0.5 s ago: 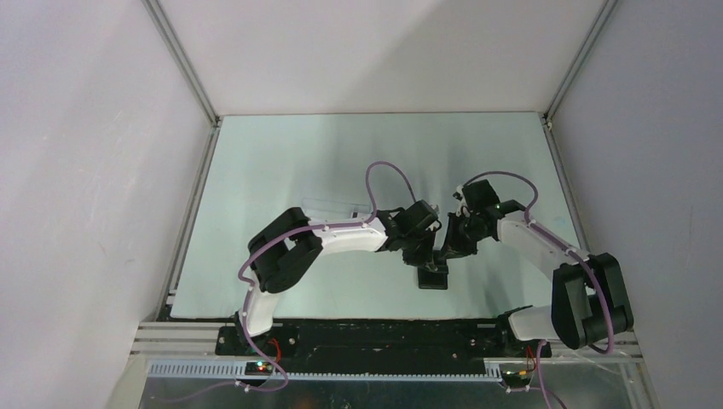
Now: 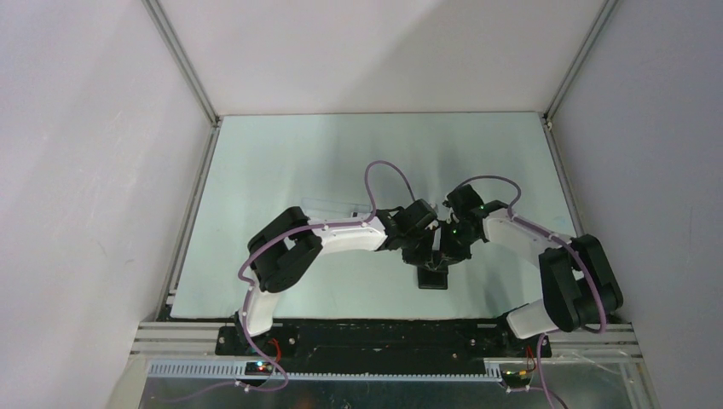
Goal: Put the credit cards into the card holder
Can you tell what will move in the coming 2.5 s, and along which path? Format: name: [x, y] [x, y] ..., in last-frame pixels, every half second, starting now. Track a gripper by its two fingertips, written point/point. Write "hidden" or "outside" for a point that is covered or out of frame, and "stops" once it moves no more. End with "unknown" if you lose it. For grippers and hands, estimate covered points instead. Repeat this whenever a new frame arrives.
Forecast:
robot's left gripper: [432, 267]/[432, 267] [431, 267]/[431, 267] [409, 255]/[436, 257] [330, 199]/[351, 194] [240, 202]/[271, 193] [228, 216]/[258, 205]
robot's right gripper: [438, 265]/[438, 265] [436, 265]/[436, 265] [438, 253]/[448, 254] [462, 222]/[491, 232] [480, 218]/[510, 226] [481, 201]/[511, 206]

